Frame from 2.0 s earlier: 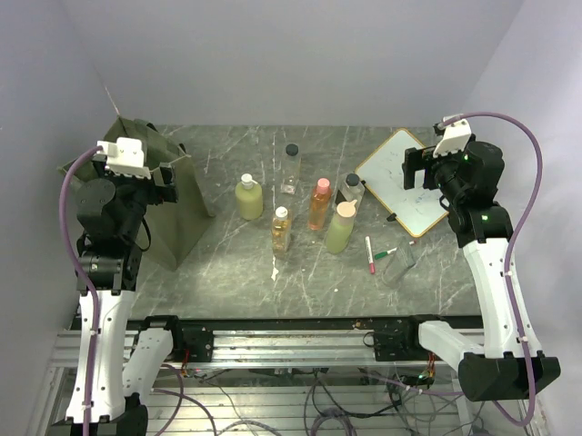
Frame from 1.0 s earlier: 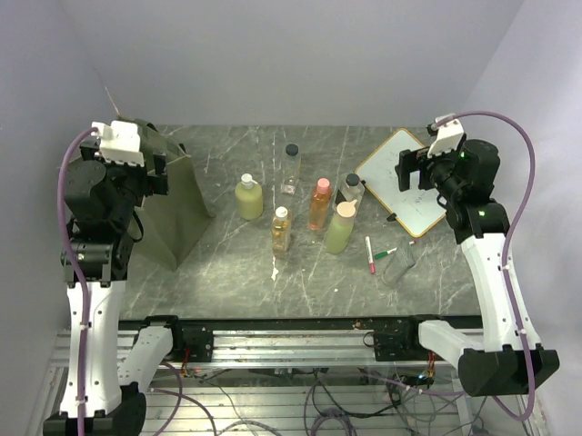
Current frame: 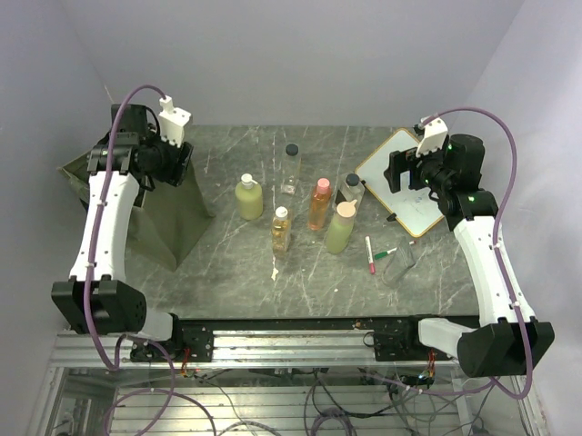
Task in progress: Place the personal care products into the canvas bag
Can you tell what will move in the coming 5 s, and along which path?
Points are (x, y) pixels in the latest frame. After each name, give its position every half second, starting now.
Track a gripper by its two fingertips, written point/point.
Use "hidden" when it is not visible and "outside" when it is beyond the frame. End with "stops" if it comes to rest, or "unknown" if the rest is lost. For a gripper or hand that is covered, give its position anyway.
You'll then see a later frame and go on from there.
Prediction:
olive green canvas bag: (148, 192) (154, 194) (168, 199) (179, 202) stops
robot's left gripper: (168, 166)/(187, 175) (194, 181)/(195, 182) (216, 206)/(216, 206) (221, 213)/(221, 217) (219, 192)/(225, 215) (243, 151)/(258, 183) (278, 175)/(297, 202) (275, 199)/(298, 218) (277, 213)/(300, 229) (280, 213)/(294, 223) (274, 210)/(294, 228)
robot's right gripper: (386, 172)/(419, 160) (387, 172)/(420, 161) (385, 174)/(418, 162) (385, 174)/(417, 163) (382, 173)/(413, 162) (381, 170)/(412, 158) (383, 173)/(414, 160) (392, 178)/(424, 167) (395, 182)/(427, 173) (398, 187)/(429, 179) (399, 188)/(431, 181)

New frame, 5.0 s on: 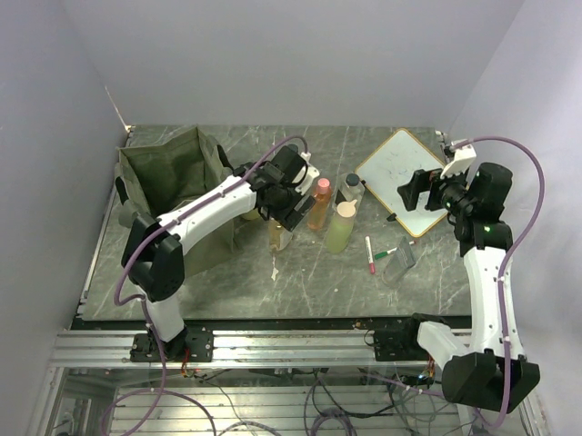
amber bottle with white cap: (281, 229) (280, 229) (280, 229) (280, 227) (283, 201) (271, 154) (236, 163) (201, 172) (182, 181) (188, 188) (194, 194)
robot's left gripper: (274, 209)/(294, 227) (272, 210)/(290, 225) (273, 211)/(291, 225) (277, 214)/(290, 225) (283, 191)/(294, 205) (267, 141)/(279, 157) (210, 115)/(226, 132) (168, 132)/(189, 140) (172, 168)/(192, 172) (175, 165)/(194, 166) (185, 175)/(204, 173)
robot's right gripper: (399, 188)/(431, 180) (399, 191)/(430, 184) (399, 192)/(430, 185) (399, 192)/(430, 185) (401, 185)/(432, 179) (400, 182)/(430, 176) (401, 177)/(431, 172) stops

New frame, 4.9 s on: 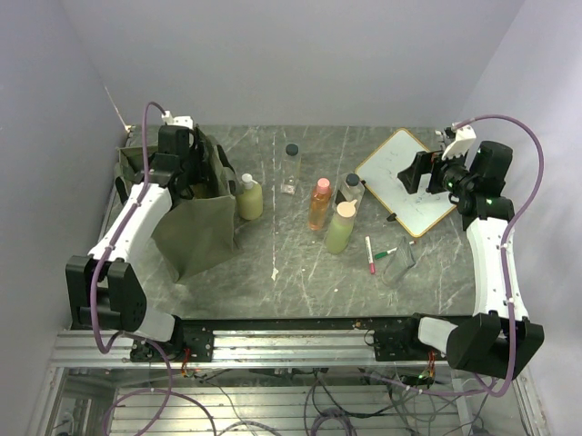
robot's left gripper: (184, 173)/(203, 171) (191, 188)/(209, 185) (193, 186)/(211, 184) (188, 172)/(214, 173) (176, 149)/(207, 154) (179, 123)/(213, 136) (218, 132)/(245, 156) (264, 144)/(284, 172) (281, 145)/(300, 173) (298, 158)/(321, 179) (311, 167)/(336, 182)
robot's right gripper: (399, 174)/(429, 168) (400, 177)/(430, 170) (400, 179)/(431, 173) (400, 179)/(431, 173) (400, 179)/(431, 173) (401, 177)/(432, 170) (396, 163)/(426, 155) (382, 151)/(412, 141) (379, 137)/(409, 126) (393, 142)/(426, 132) (403, 147)/(437, 140)

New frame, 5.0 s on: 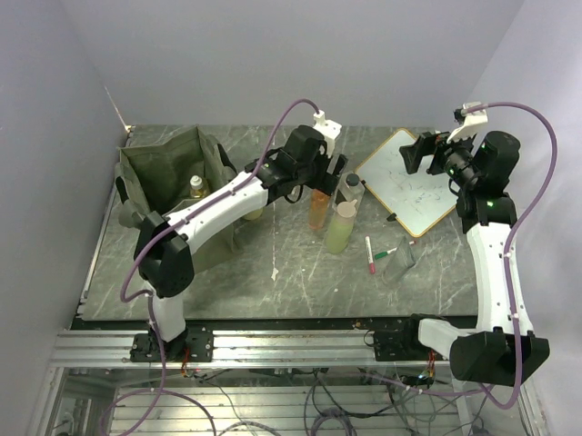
orange bottle with pink cap: (319, 204) (319, 204) (319, 204) (319, 204) (320, 204) (320, 204) (312, 203) (293, 180) (279, 155) (224, 138) (174, 151)
robot's left gripper: (312, 168)/(338, 182) (315, 178)/(341, 189) (315, 186)/(340, 197) (313, 190)/(335, 199) (313, 188)/(334, 198) (315, 189)/(331, 197) (312, 190)/(325, 202) (294, 163)/(305, 178) (280, 132)/(288, 152) (228, 110)/(242, 131) (167, 119)/(189, 132)
robot's right gripper: (402, 147)/(436, 140) (402, 151)/(436, 145) (405, 154)/(439, 148) (406, 156)/(439, 150) (408, 157)/(442, 152) (408, 159)/(441, 155) (408, 159)/(441, 155) (406, 160)/(438, 156) (404, 158)/(434, 154) (404, 153)/(435, 148) (399, 150)/(428, 145)

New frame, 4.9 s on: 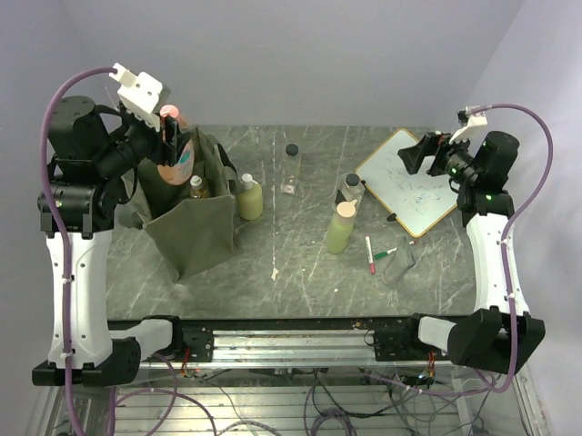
orange bottle with pink cap: (175, 147) (168, 180) (170, 188) (176, 191) (181, 193) (183, 193) hidden hidden (185, 193) stops
robot's left gripper: (171, 116)/(192, 130) (156, 155)/(178, 158) (150, 169)/(171, 169) (160, 170)/(180, 169) (166, 173)/(185, 170) (169, 173)/(187, 170) (174, 181)/(191, 178) (175, 180)/(192, 177) (170, 173)/(194, 170) (164, 159)/(193, 157) (157, 136)/(191, 140)

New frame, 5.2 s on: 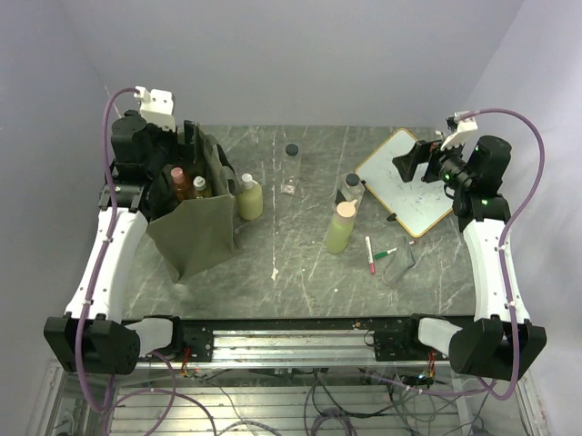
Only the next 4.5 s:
clear bottle with dark cap: (290, 169) (290, 169) (290, 169) (290, 169) (290, 169) (290, 169) (290, 169) (291, 169) (291, 163) (292, 146)
robot's left gripper: (157, 131)/(192, 138) (169, 117)/(204, 133) (213, 116)/(241, 140) (255, 127)/(277, 152) (280, 125)/(307, 140) (281, 142)/(308, 150) (285, 154)/(306, 160) (287, 157)/(301, 160) (289, 156)/(303, 161) (292, 136)/(306, 143)
robot's right gripper: (394, 159)/(425, 152) (377, 159)/(406, 147) (368, 159)/(397, 144) (371, 160)/(400, 144) (384, 159)/(416, 146) (399, 162)/(432, 153) stops

